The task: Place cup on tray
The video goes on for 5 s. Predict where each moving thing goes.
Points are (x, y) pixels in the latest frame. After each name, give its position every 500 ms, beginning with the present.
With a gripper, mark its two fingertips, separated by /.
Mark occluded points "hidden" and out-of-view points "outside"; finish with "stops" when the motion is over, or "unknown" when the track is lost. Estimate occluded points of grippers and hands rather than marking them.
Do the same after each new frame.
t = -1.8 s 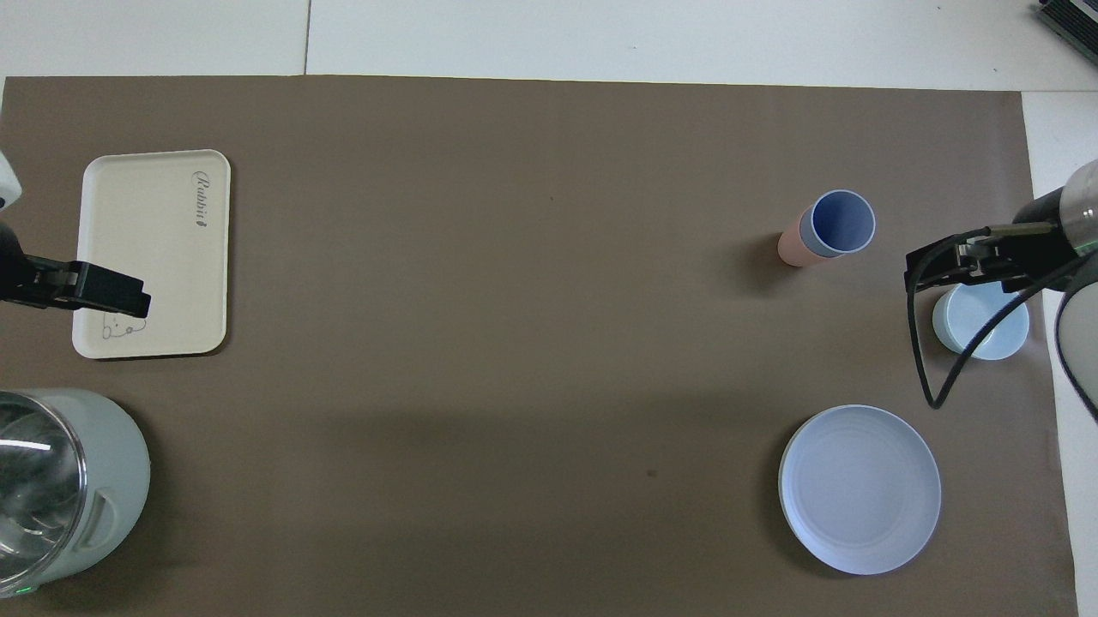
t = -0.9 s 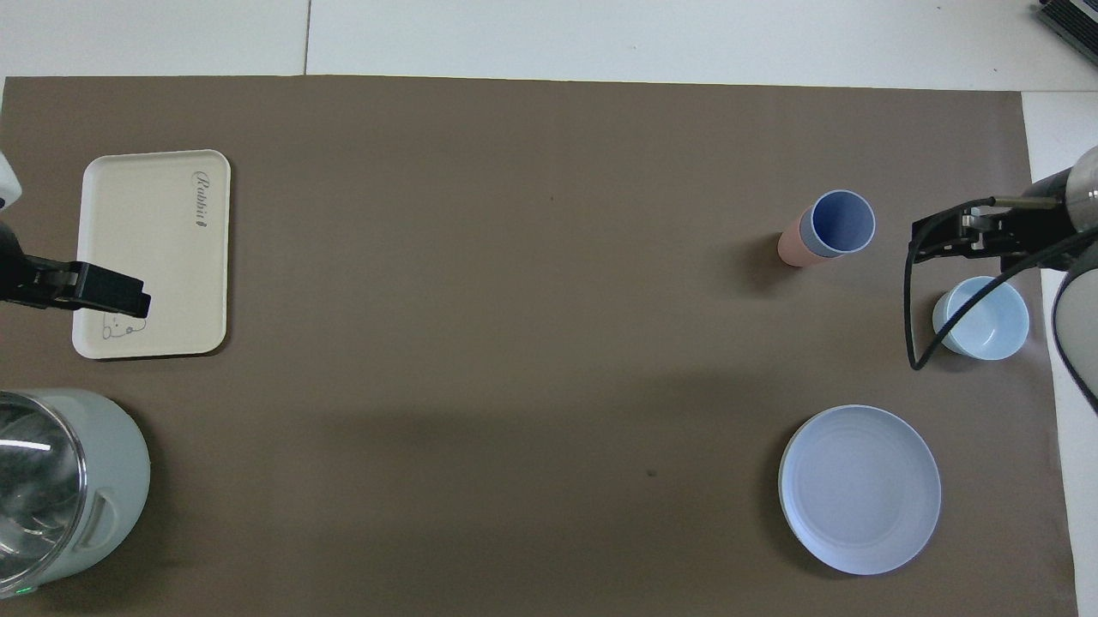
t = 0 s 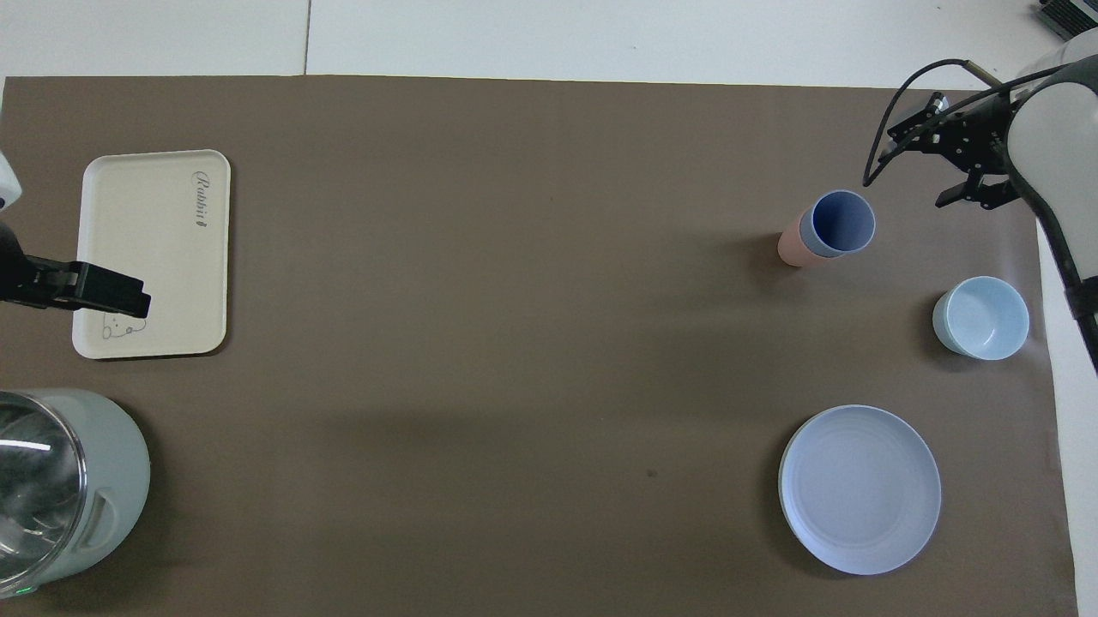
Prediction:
blue cup: (832, 226) (832, 226) (832, 226) (832, 226) (817, 245) (796, 265) (728, 284) (633, 284) (569, 283) (552, 290) (552, 290)
pink cup: (817, 235) (817, 235) (817, 235) (817, 235) (805, 250) (784, 270) (723, 288) (634, 286) (576, 290) (563, 293) (563, 293)
robot's left gripper: (142, 305)/(48, 298) (142, 305)/(48, 298) (142, 305)/(48, 298) (142, 305)/(48, 298) (142, 305)/(48, 298) (142, 305)/(48, 298) (142, 305)/(48, 298) (152, 302)/(58, 295) (380, 251)/(295, 277) (532, 268)/(463, 302) (538, 291)/(480, 319)
robot's right gripper: (937, 197)/(884, 156) (884, 213)/(843, 171) (846, 230)/(813, 184) (825, 256)/(795, 211) (804, 274)/(781, 232) (783, 295)/(758, 252) (723, 321)/(695, 275) (640, 325)/(618, 271) (586, 331)/(570, 273) (571, 338)/(555, 279) (571, 337)/(556, 279)

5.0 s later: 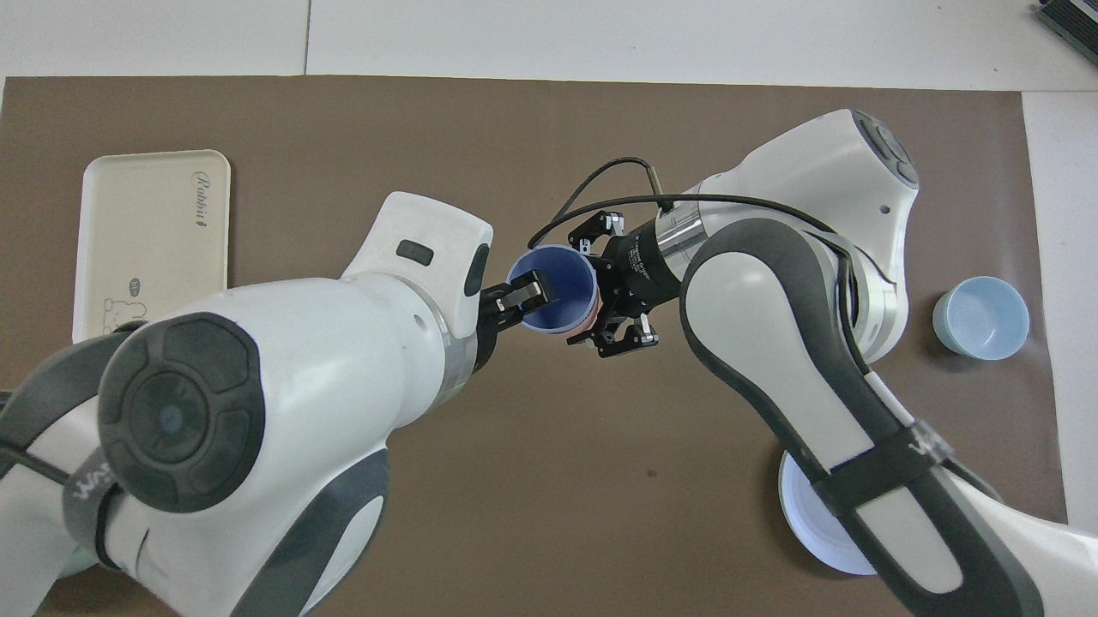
blue cup: (552, 290) (552, 290) (548, 300) (439, 283) (236, 239) (139, 239) (119, 238) (134, 236) stops
pink cup: (563, 293) (564, 292) (573, 287) (628, 266) (719, 250) (769, 248) (799, 242) (815, 240) (824, 242) stops
robot's left gripper: (538, 291)/(481, 319) (546, 312)/(527, 321) (524, 309)/(520, 311) (431, 303)/(426, 306) (185, 250)/(182, 251) (63, 243)/(59, 244) (95, 247)/(92, 248) (99, 232)/(47, 234) (138, 259)/(54, 240) (214, 312)/(127, 297) (173, 300)/(77, 289)
robot's right gripper: (571, 337)/(556, 279) (573, 336)/(559, 278) (578, 334)/(563, 275) (617, 307)/(607, 247) (710, 290)/(704, 238) (755, 289)/(750, 242) (782, 276)/(780, 230) (798, 272)/(798, 227) (820, 277)/(824, 224) (900, 289)/(877, 233) (957, 295)/(903, 272)

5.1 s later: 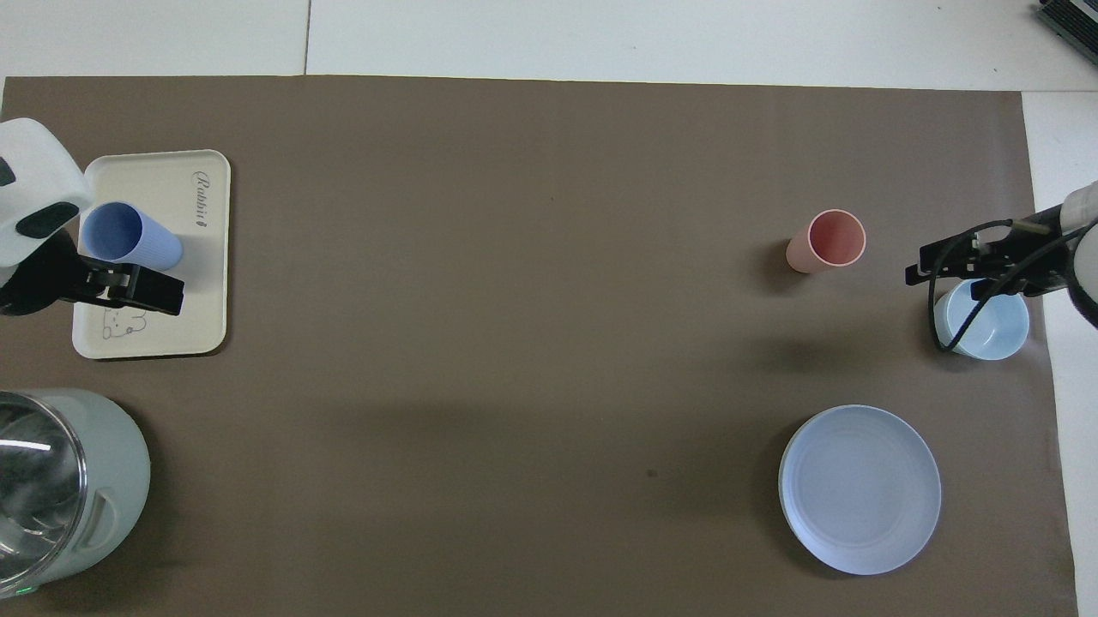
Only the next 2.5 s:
robot's left gripper: (175, 302)/(80, 291) (198, 294)/(106, 285) (191, 303)/(97, 294) stops
robot's right gripper: (971, 292)/(909, 278) (1001, 281)/(922, 282) (1051, 254)/(953, 267) (1034, 278)/(935, 281) (1043, 295)/(946, 295) (1050, 298)/(952, 296)

